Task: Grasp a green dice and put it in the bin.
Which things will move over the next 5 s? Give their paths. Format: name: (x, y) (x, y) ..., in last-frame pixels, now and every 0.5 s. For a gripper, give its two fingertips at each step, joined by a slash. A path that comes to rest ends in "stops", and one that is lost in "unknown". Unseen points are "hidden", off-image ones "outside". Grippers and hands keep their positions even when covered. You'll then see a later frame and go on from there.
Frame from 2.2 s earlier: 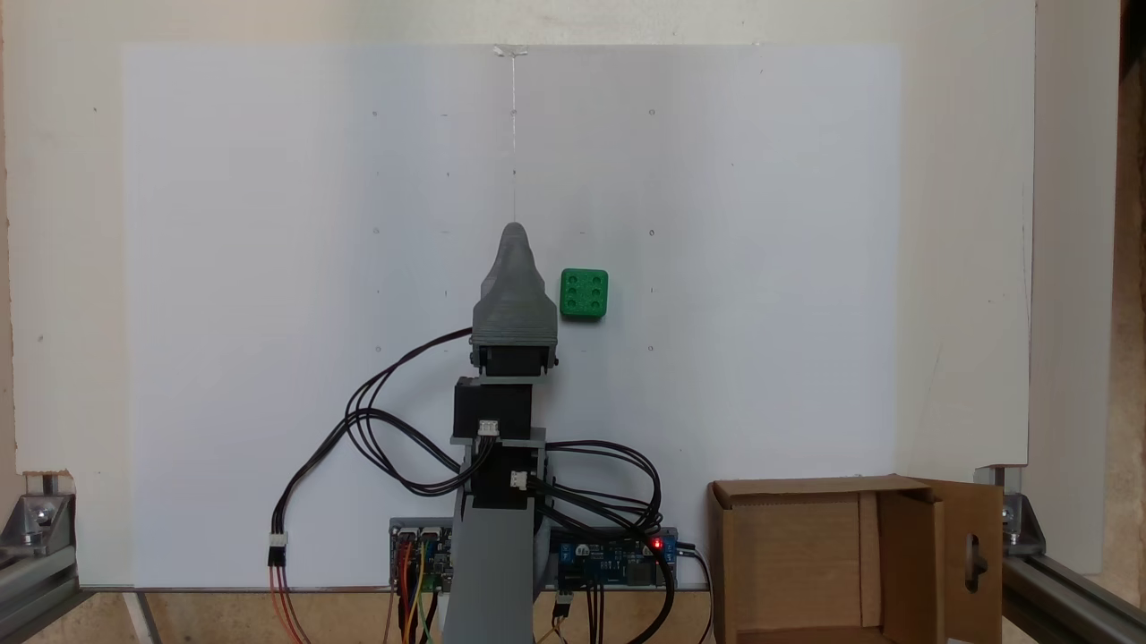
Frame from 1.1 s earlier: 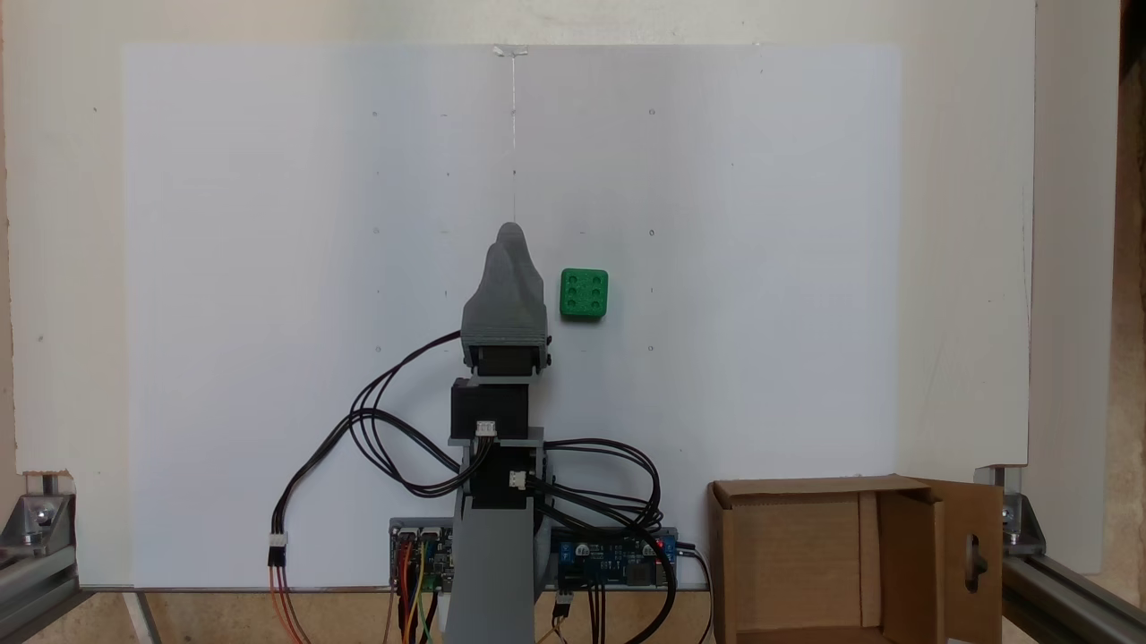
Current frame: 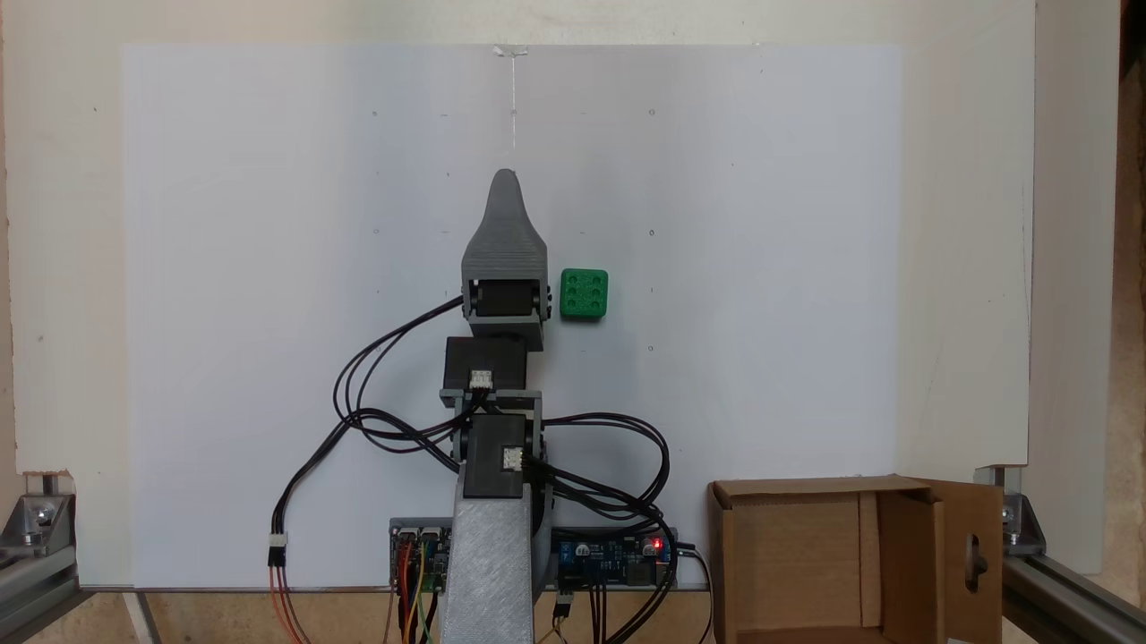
grey robot gripper: (505, 172)/(507, 190) (528, 221)/(526, 256) (557, 288)/(550, 340) (574, 269)/(567, 337) (588, 252)/(581, 333) (591, 239)/(583, 325) stops

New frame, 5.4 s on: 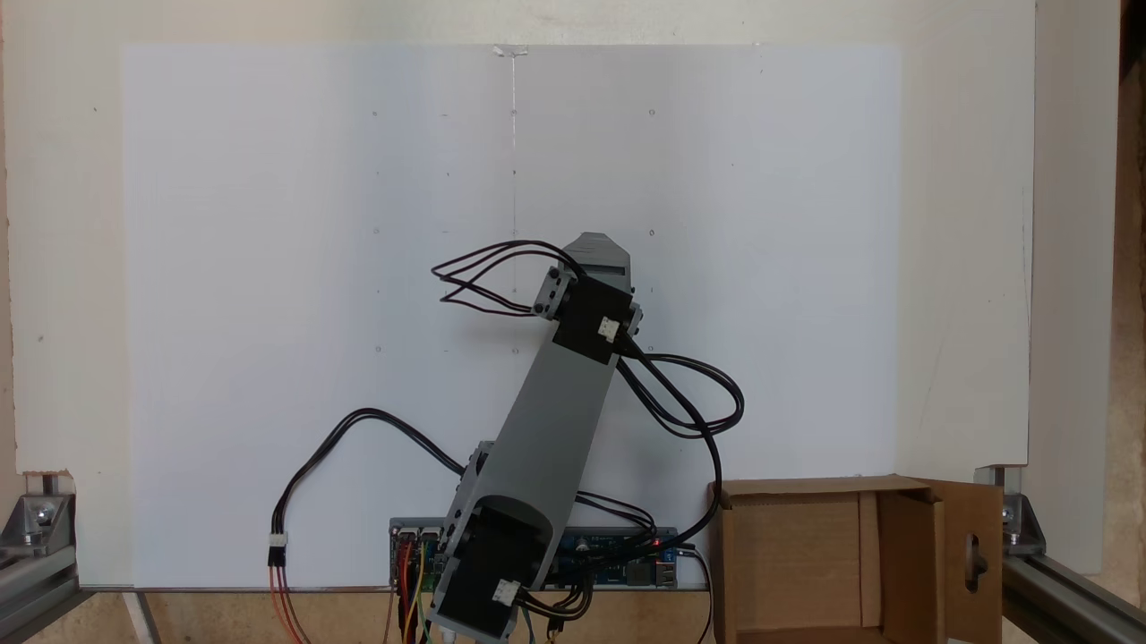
green dice: hidden hidden hidden hidden hidden hidden hidden hidden (817, 462) (820, 571) hidden
grey robot gripper: (593, 234)/(585, 320) (591, 236)/(584, 320) (589, 233)/(582, 317) (589, 234)/(584, 317) (589, 261)/(584, 317) (595, 264)/(589, 308) (617, 249)/(606, 295) (690, 302)/(670, 346) (831, 443)/(799, 482) (838, 555)/(802, 583) (926, 546)/(823, 574)

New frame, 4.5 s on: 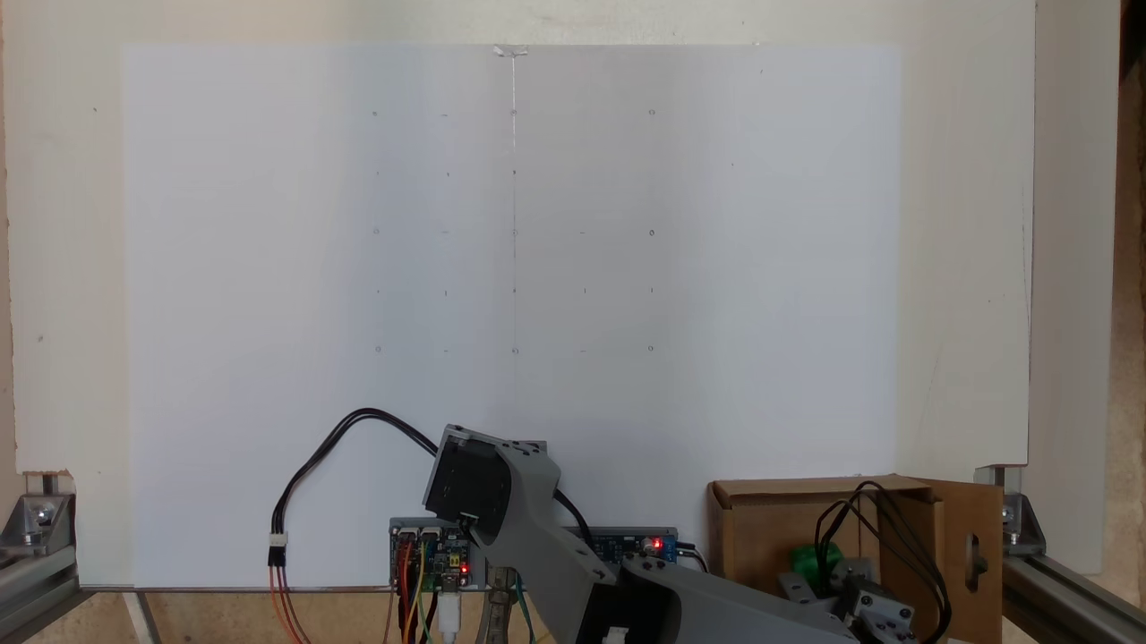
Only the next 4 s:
green dice: (820, 571) hidden (852, 565) stops
grey robot gripper: (838, 555)/(802, 583) (926, 546)/(823, 574) (813, 240)/(747, 313) (609, 170)/(592, 230) (543, 171)/(539, 210) (514, 170)/(514, 191) (510, 199)/(517, 204) (510, 226)/(519, 224) (508, 238)/(519, 227)

